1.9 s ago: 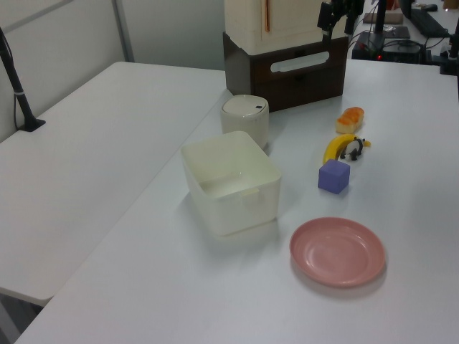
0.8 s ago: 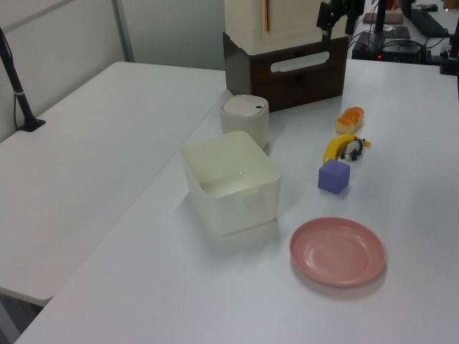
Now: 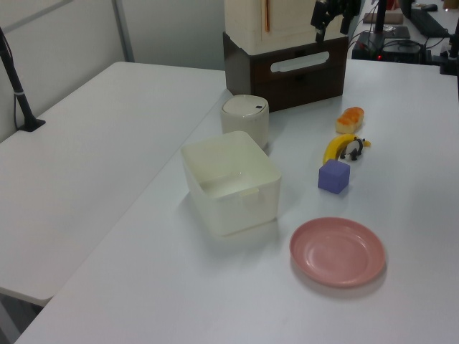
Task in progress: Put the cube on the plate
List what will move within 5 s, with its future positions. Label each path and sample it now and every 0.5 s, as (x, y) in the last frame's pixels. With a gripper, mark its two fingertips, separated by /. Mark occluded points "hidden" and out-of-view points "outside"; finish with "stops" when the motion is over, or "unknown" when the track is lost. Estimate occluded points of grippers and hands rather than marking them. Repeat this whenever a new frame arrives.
gripper: (344, 34)/(321, 43) (347, 32)/(324, 40) (353, 28)/(330, 37) (358, 25)/(341, 36) (355, 30)/(339, 42) (352, 34)/(337, 47) (349, 43)/(336, 57) (353, 69)/(345, 87) (345, 106)/(335, 128) (343, 129)/(334, 154) (338, 149)/(326, 175)

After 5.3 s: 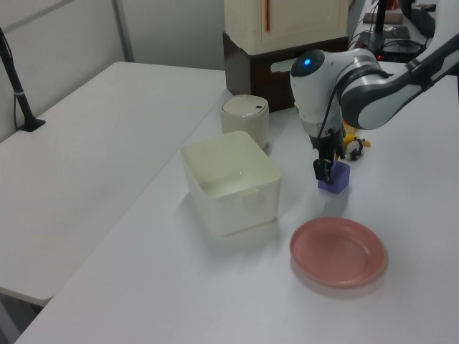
purple cube: (334, 176) (335, 176) (340, 171) (335, 163) (331, 169) (342, 206) (340, 221) (331, 242) stops
gripper: (340, 155)/(330, 181) (345, 158)/(335, 184) (351, 162)/(344, 180) (347, 154)/(339, 171) (342, 159)/(335, 177) (354, 198)/(347, 219) (354, 214)/(345, 234) (356, 205)/(340, 238) (352, 187)/(337, 220) (345, 108)/(332, 135) (365, 24)/(354, 36)

